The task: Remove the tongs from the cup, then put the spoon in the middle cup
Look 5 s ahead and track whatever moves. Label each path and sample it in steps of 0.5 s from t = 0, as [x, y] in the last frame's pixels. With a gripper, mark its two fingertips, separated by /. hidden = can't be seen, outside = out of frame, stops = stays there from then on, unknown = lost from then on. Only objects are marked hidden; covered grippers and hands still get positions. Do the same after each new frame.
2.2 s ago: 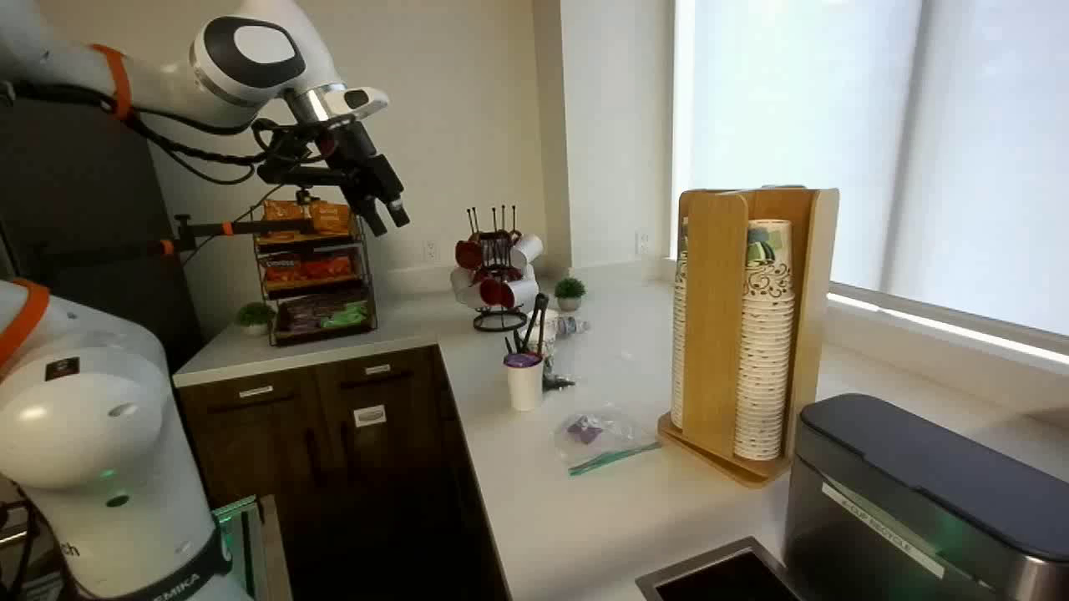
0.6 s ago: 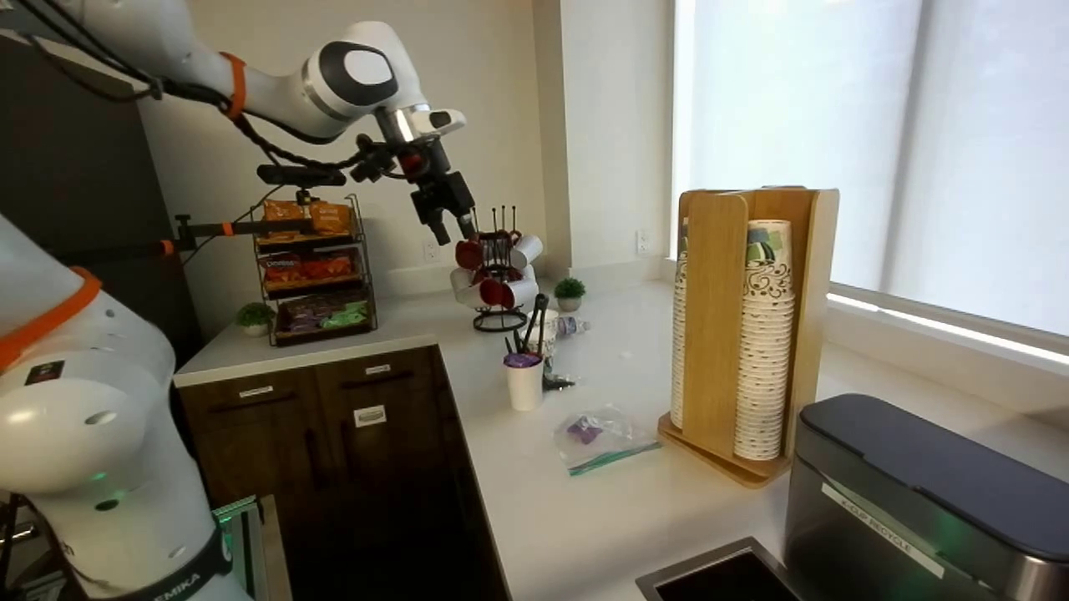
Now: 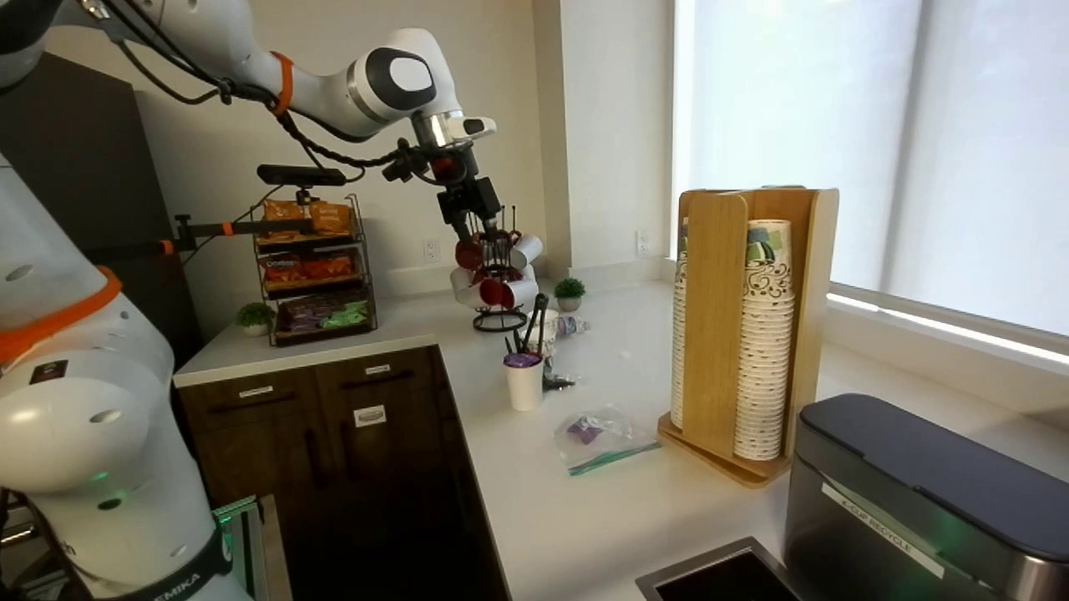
gripper: [496, 241]/[470, 245] [536, 250]/[502, 258] [547, 263]/[513, 267] [553, 264]/[520, 268] [543, 289]/[515, 291] [548, 289]/[520, 290] [556, 301]/[525, 301] [556, 303]/[526, 302] [552, 323]/[523, 317] [551, 332]/[531, 328] [542, 330]/[531, 328]

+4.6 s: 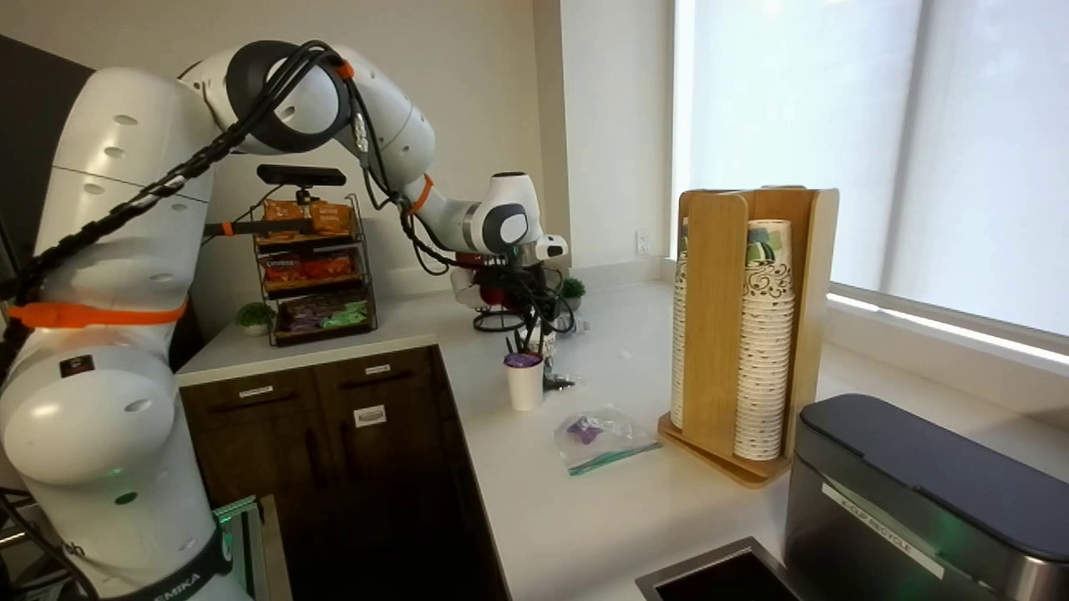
black tongs: [533, 339] [533, 339] [534, 331] [541, 318] [552, 326] [563, 339] [560, 372] [580, 386] [603, 422] stops
gripper: [549, 333]/[532, 329] [541, 328]/[531, 326] [544, 308]/[534, 307] [547, 290]/[537, 290] [554, 281]/[544, 281] [571, 310]/[563, 309] [574, 342]/[568, 342] [602, 359]/[595, 359] [602, 339]/[586, 341] [576, 313]/[554, 318] [558, 305]/[531, 311]

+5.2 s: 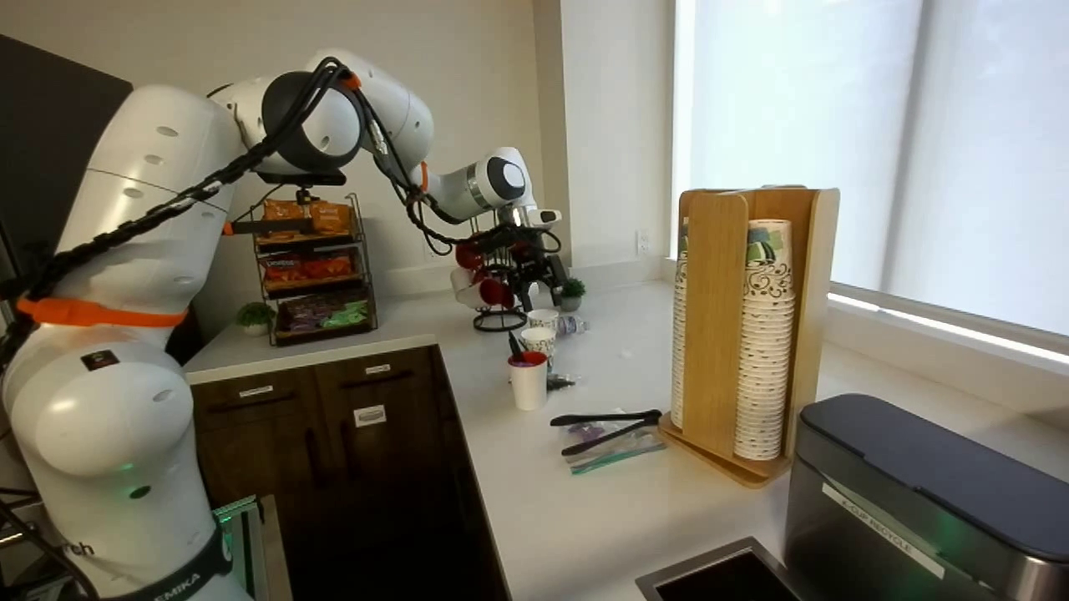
black plastic spoon: [521, 359] [521, 359] [521, 359] [521, 359] [521, 359] [522, 358] [526, 353] [526, 334] [532, 307] [544, 290] [540, 294]
gripper: [559, 305]/[531, 311] [548, 301]/[518, 308] [534, 315]/[503, 324] [531, 328]/[500, 340] [534, 331]/[506, 344] [529, 340]/[516, 346] [519, 338]/[518, 339] [518, 314]/[517, 315] [519, 283]/[518, 284] [539, 275]/[537, 276] [534, 280]/[532, 281]

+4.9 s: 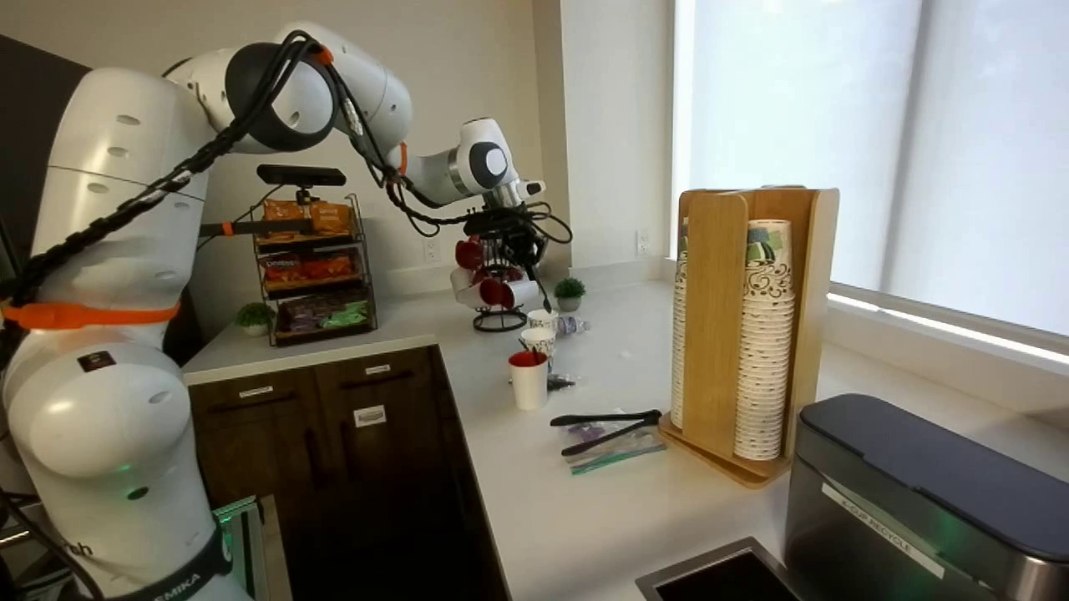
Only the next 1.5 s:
black plastic spoon: [541, 290] [536, 303] [542, 311] [541, 333]
gripper: [537, 278]/[535, 279] [531, 288]/[529, 288] [540, 294]/[538, 294] [541, 301]/[536, 301]

